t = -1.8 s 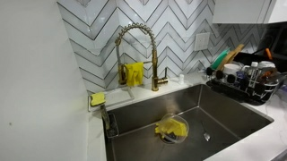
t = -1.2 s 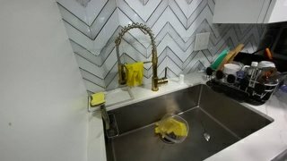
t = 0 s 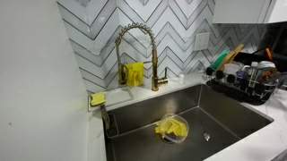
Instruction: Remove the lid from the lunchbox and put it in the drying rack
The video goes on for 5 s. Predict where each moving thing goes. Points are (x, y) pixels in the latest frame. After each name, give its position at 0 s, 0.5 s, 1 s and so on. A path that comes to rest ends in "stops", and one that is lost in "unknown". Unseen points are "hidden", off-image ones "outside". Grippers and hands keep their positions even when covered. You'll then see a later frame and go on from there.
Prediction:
translucent blue lunchbox lid: hidden hidden hidden hidden hidden hidden hidden (281, 73) (273, 72) (270, 71) (268, 70)

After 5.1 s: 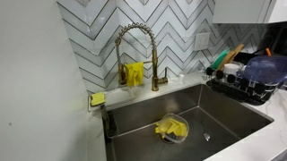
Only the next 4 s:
translucent blue lunchbox lid: (267, 70) (267, 65) (262, 68) (261, 70) (259, 72) (259, 76) (259, 83) stops

